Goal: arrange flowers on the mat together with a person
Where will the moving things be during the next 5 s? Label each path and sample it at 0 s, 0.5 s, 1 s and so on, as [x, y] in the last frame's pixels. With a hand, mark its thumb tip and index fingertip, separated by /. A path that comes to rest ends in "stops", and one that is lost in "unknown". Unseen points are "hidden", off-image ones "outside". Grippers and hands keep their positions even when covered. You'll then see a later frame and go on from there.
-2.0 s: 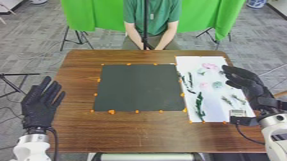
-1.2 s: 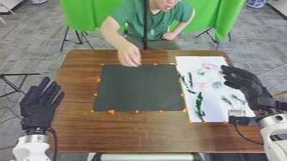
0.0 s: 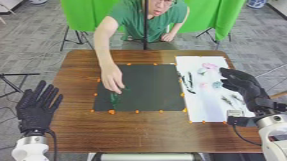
olive three-branched sprig: [235, 105] [235, 105] [235, 105] [235, 105] [235, 105] [235, 105] [235, 105] [235, 106] [226, 100] [203, 88] [171, 91]
left robot hand: [61, 95]/[57, 89] [61, 96]/[58, 89] [62, 96]/[58, 89] [62, 96]/[58, 89] [61, 95]/[57, 89] [60, 96]/[57, 89] [62, 96]/[58, 89] [64, 96]/[60, 89] [65, 96]/[62, 89] [66, 96]/[63, 89] [68, 96]/[65, 89]
right robot hand: [222, 85]/[221, 73] [222, 86]/[220, 74] [224, 85]/[223, 74] [233, 82]/[234, 71] [251, 80]/[261, 70] [251, 92]/[272, 81] [246, 98]/[260, 90] [242, 105]/[248, 100] [230, 102]/[232, 99] [206, 89]/[207, 85] [173, 91]/[175, 87]
human hand on the left: [123, 87]/[120, 93] [120, 91]/[114, 96] [120, 70]/[115, 75] [127, 34]/[125, 37] [145, 48]/[144, 51] stops
human hand on the right: [162, 37]/[162, 40] [162, 37]/[162, 40] [161, 37]/[161, 41] [157, 40]/[157, 44] [150, 48]/[150, 51] stops

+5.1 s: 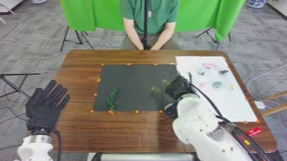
olive three-branched sprig: [164, 92] [150, 95] [136, 98] [132, 97] [132, 99] stops
dark green forked sprig: [187, 83] [187, 83] [187, 83] [187, 83] [187, 83] [187, 83] [187, 83] [187, 83] [187, 83] [186, 77] [168, 87]
left robot hand: [69, 96]/[66, 89] [74, 94]/[72, 87] [79, 92]/[78, 85] [80, 91]/[79, 84] [78, 92]/[76, 86] [72, 94]/[69, 88] [66, 95]/[62, 90] [62, 96]/[58, 90] [62, 98]/[57, 91] [62, 100]/[58, 93] [62, 101]/[58, 94]
right robot hand: [166, 92]/[169, 87] [152, 95]/[154, 90] [138, 98]/[140, 93] [134, 98]/[137, 93] [134, 100]/[139, 93] [173, 82]/[177, 74] [213, 64]/[216, 55] [228, 65]/[233, 55] [228, 70]/[234, 60] [222, 71]/[226, 62] [218, 71]/[222, 62]
human hand on the left: [145, 48]/[144, 51] [145, 48]/[144, 51] [145, 48]/[144, 51] [145, 48]/[144, 51] [145, 48]/[144, 51] [144, 47]/[143, 50] [143, 45]/[142, 50] [119, 42]/[117, 47] [152, 63]/[150, 69] [184, 75]/[181, 79] [168, 86]/[164, 90]
human hand on the right: [150, 48]/[150, 51] [150, 48]/[150, 51] [150, 48]/[150, 51] [150, 48]/[150, 51] [150, 48]/[150, 51] [149, 47]/[149, 51] [147, 47]/[147, 50] [145, 47]/[145, 50] stops

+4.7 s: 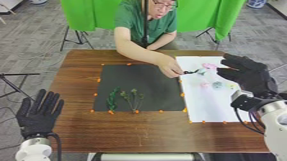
dark green forked sprig: [185, 73] [157, 97] [158, 97] [158, 97] [158, 97] [158, 97] [158, 97] [158, 97] [158, 97] [158, 97] hidden
small pink flower: [204, 85] [204, 85] [204, 85] [204, 85] [204, 85] hidden hidden hidden hidden [112, 81] [100, 88]
left robot hand: [62, 101]/[57, 94] [62, 101]/[58, 94] [62, 102]/[58, 95] [64, 101]/[59, 94] [65, 100]/[60, 94] [67, 100]/[62, 93] [69, 100]/[65, 93] [71, 100]/[67, 93] [74, 100]/[70, 93] [79, 97]/[75, 90] [83, 92]/[80, 85]
right robot hand: [217, 71]/[222, 62] [218, 71]/[222, 62] [217, 72]/[222, 63] [212, 75]/[214, 64] [207, 78]/[206, 65] [205, 83]/[203, 72] [203, 89]/[200, 81] [176, 86]/[172, 79] [142, 81]/[138, 75] [114, 82]/[109, 76] [102, 89]/[96, 83]
human hand on the left: [183, 72]/[179, 76] [157, 94]/[154, 100] [153, 78]/[146, 85] [150, 64]/[145, 69] [146, 50]/[144, 54] [145, 47]/[144, 51] stops

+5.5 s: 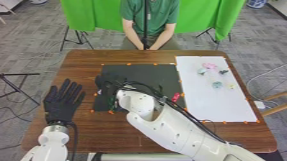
small pink flower: [101, 91] [104, 98] stops
teal flower: [217, 85] [217, 85] [217, 85] [217, 85] [217, 85] [217, 85] [199, 83] [152, 79] [121, 78] [117, 81] [117, 81]
left robot hand: [84, 92]/[80, 85] [82, 94]/[78, 87] [78, 99]/[74, 93] [73, 102]/[69, 95] [69, 105]/[64, 98] [69, 105]/[64, 98] [69, 105]/[64, 99] stops
right robot hand: [103, 92]/[97, 86] [107, 94]/[100, 84] [103, 87]/[99, 74] [152, 79]/[151, 68] [201, 72]/[203, 63] [214, 77]/[216, 68] [221, 80]/[223, 72] [219, 80]/[221, 72] [217, 81]/[220, 72] [221, 81]/[221, 72] [223, 85]/[224, 75]
human hand on the left: [145, 47]/[144, 51] [145, 47]/[144, 51] [145, 47]/[144, 51] [140, 37]/[139, 41] [134, 27]/[133, 32] [186, 47]/[185, 53] [199, 62]/[198, 68] [153, 69]/[150, 74] [122, 76]/[117, 80] [133, 60]/[131, 63] [145, 47]/[143, 50]
human hand on the right: [148, 48]/[148, 51] [148, 48]/[148, 51] [148, 48]/[148, 51] [143, 44]/[142, 48] [137, 40]/[136, 44] [138, 41]/[137, 45] [138, 42]/[138, 46] [138, 41]/[137, 45] [137, 42]/[136, 46] [142, 45]/[142, 49] [147, 47]/[148, 51]

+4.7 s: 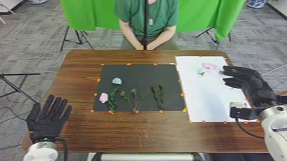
pale yellow flower: [231, 86] hidden [231, 86] [231, 86] hidden hidden hidden [126, 86] [125, 87] [125, 88] [127, 89]
left robot hand: [70, 106]/[65, 100] [71, 107]/[66, 100] [71, 107]/[66, 101] [71, 107]/[67, 101] [72, 107]/[68, 101] [73, 107]/[68, 100] [75, 105]/[71, 99] [78, 104]/[74, 97] stops
right robot hand: [224, 81]/[222, 72] [223, 88]/[225, 77] [241, 86]/[241, 73] [231, 90]/[229, 80] [231, 91]/[232, 84] [209, 84]/[208, 78] [170, 85]/[168, 80] [128, 88]/[124, 83] [127, 89]/[123, 83] [128, 88]/[124, 81] [131, 82]/[128, 73]

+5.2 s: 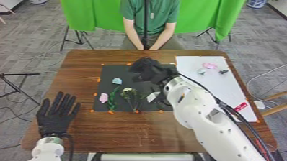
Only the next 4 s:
pale blue flower: [201, 72] [201, 72] [201, 72] [201, 72] [200, 72] [187, 73] [149, 82] [139, 89] [139, 89]
right robot hand: [133, 79]/[130, 70] [165, 80]/[163, 72] [197, 81]/[197, 74] [210, 82]/[211, 75] [210, 82]/[211, 76] [210, 83]/[211, 76] [210, 84]/[211, 77] [211, 83]/[212, 76] [217, 77]/[218, 67]
human hand on the left: [145, 47]/[144, 51] [144, 46]/[143, 50] [143, 46]/[142, 50] [128, 44]/[128, 49] [152, 53]/[152, 58] [187, 70]/[186, 74] [149, 77]/[146, 81] [139, 72]/[135, 76] [143, 54]/[140, 58]
human hand on the right: [148, 48]/[148, 51] [148, 47]/[148, 51] [147, 46]/[147, 50] [140, 44]/[140, 48] [136, 43]/[135, 47] [135, 44]/[135, 47] [134, 44]/[133, 48] [136, 44]/[135, 48] [144, 46]/[144, 50]

